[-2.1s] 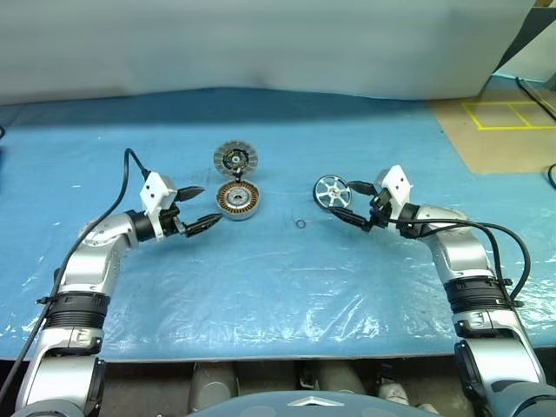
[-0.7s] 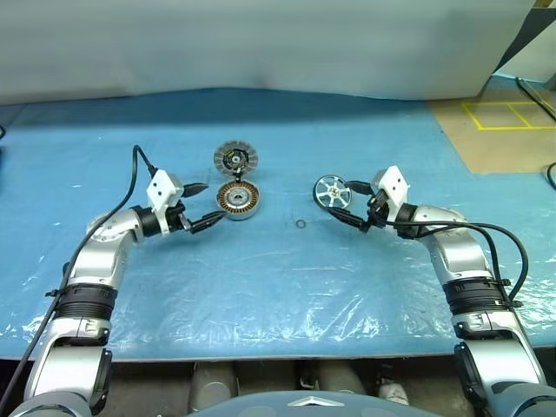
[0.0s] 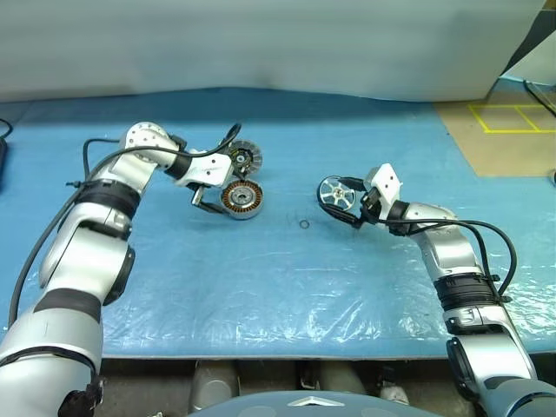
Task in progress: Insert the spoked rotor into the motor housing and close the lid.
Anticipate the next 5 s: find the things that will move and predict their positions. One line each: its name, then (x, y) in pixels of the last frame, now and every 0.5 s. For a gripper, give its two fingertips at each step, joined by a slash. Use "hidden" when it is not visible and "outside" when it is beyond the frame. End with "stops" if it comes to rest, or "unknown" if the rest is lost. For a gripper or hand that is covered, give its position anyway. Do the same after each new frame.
motor housing with copper coils: (242, 199) (245, 198) (248, 197) (249, 197) (249, 197) (250, 199) (254, 204) (264, 220) (265, 241) (269, 255) (274, 254)
round silver motor lid: (241, 158) (244, 157) (248, 155) (249, 155) (249, 155) (250, 158) (254, 162) (265, 176) (269, 194) (274, 206) (279, 209)
spoked rotor: (336, 195) (340, 195) (343, 195) (344, 195) (345, 195) (345, 195) (347, 196) (348, 196) (347, 195) (344, 194) (342, 194)
left gripper: (244, 181)/(226, 212) (248, 185)/(225, 221) (255, 183)/(229, 215) (256, 185)/(229, 217) (258, 188)/(228, 220) (259, 191)/(228, 223) (263, 194)/(241, 220) (273, 207)/(249, 234) (274, 227)/(248, 255) (278, 238)/(248, 272) (263, 242)/(232, 279)
right gripper: (338, 179)/(320, 204) (341, 183)/(321, 208) (349, 176)/(331, 204) (351, 175)/(334, 202) (351, 176)/(333, 202) (351, 176)/(333, 202) (350, 175)/(331, 202) (348, 176)/(328, 201) (345, 176)/(325, 200) (343, 178)/(323, 202) (339, 182)/(318, 206)

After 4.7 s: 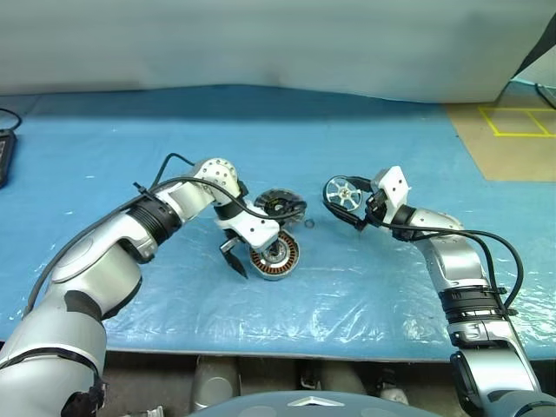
small dark ring washer: (309, 223) (309, 223) (308, 223) (306, 223) (303, 222) (302, 222) (304, 223) (311, 234) (293, 239) (277, 243) (267, 244)
left gripper: (283, 235)/(248, 279) (250, 246)/(222, 280) (273, 206)/(268, 243) (258, 208)/(260, 246) (246, 219)/(254, 256) (253, 223)/(260, 262) (255, 226)/(261, 263) (251, 228)/(258, 263) (250, 226)/(257, 262) (252, 228)/(257, 267) (252, 231)/(258, 270)
right gripper: (343, 178)/(323, 202) (336, 184)/(315, 209) (331, 206)/(313, 230) (321, 208)/(304, 234) (312, 209)/(297, 235) (307, 210)/(295, 229) (305, 215)/(298, 227) (309, 229)/(307, 238) (291, 232)/(290, 244) (274, 236)/(274, 249) (265, 237)/(263, 250)

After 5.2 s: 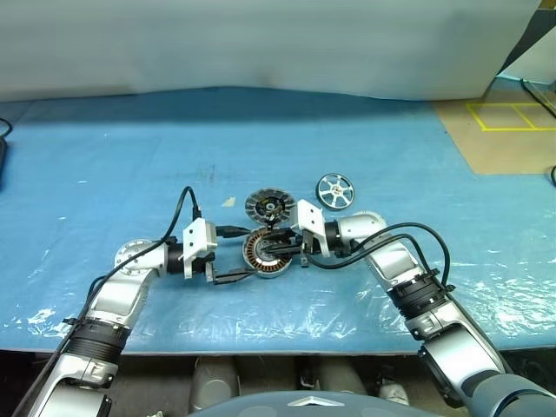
spoked rotor: (335, 192) (335, 192) (335, 192) (335, 192) (335, 192) (337, 193) (336, 192) (335, 203) (334, 218) (324, 233) (293, 238)
right gripper: (262, 237)/(261, 249) (263, 237)/(261, 252) (264, 237)/(262, 255) (265, 237)/(262, 258) (264, 239)/(263, 250) (300, 221)/(299, 229) (345, 193)/(343, 199) (345, 206)/(343, 212) (345, 219)/(342, 225) (334, 233)/(333, 240) (304, 237)/(302, 244)

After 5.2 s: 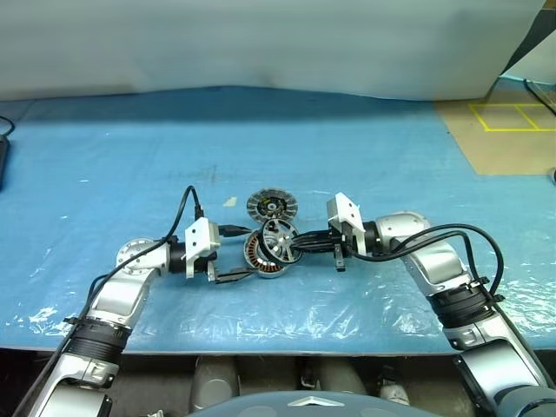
round silver motor lid: (272, 207) (272, 207) (272, 207) (272, 207) (271, 207) (271, 207) (271, 208) (269, 207) (265, 207) (263, 228) (262, 246)
spoked rotor: (281, 241) (278, 241) (276, 242) (273, 244) (268, 249) (268, 249) (268, 249) (266, 250) stops
left gripper: (253, 230)/(259, 269) (249, 233)/(255, 271) (247, 233)/(253, 271) (245, 234)/(251, 271) (245, 233)/(251, 271) (243, 235)/(250, 272) (243, 235)/(249, 271) (242, 235)/(248, 271) (242, 235)/(248, 272) (239, 232)/(246, 269) (236, 230)/(244, 267)
right gripper: (292, 239)/(290, 246) (288, 239)/(287, 246) (286, 239)/(285, 246) (284, 239)/(283, 248) (280, 234)/(279, 251) (268, 236)/(267, 240) (263, 238)/(263, 242) (274, 226)/(273, 229) (299, 191)/(298, 194) (275, 219)/(274, 223) (256, 242)/(255, 247)

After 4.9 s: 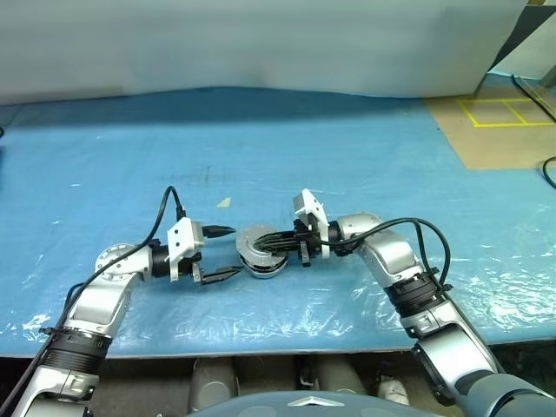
left gripper: (236, 230)/(244, 267) (235, 230)/(243, 267) (222, 231)/(232, 267) (207, 231)/(219, 267) (202, 235)/(214, 270) (200, 239)/(212, 273) (201, 241)/(212, 275) (201, 243)/(213, 278) (201, 246)/(213, 281) (202, 242)/(214, 276) (203, 242)/(215, 276)
right gripper: (255, 242)/(255, 246) (258, 245)/(258, 249) (261, 242)/(261, 246) (263, 239)/(263, 243) (263, 229)/(262, 243) (264, 219)/(261, 247) (261, 222)/(258, 254) (256, 229)/(254, 261) (257, 229)/(255, 260) (259, 229)/(258, 261) (260, 231)/(261, 262)

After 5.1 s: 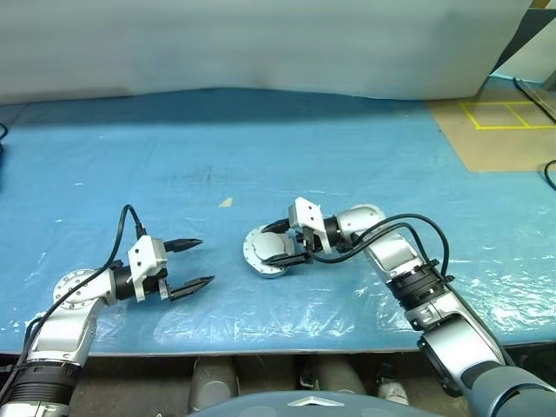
left gripper: (203, 242)/(215, 276) (202, 243)/(215, 278) (202, 244)/(215, 279) (202, 244)/(215, 279) (202, 244)/(215, 279) (219, 234)/(229, 253) (244, 240)/(245, 242) (251, 249)/(251, 252) stops
right gripper: (261, 231)/(261, 262) (261, 232)/(262, 262) (261, 232)/(262, 262) (261, 232)/(261, 262) (260, 231)/(260, 262) (260, 231)/(260, 262) (260, 231)/(260, 262) (262, 228)/(262, 259) (275, 208)/(271, 243) (278, 223)/(275, 246) (280, 237)/(278, 249)

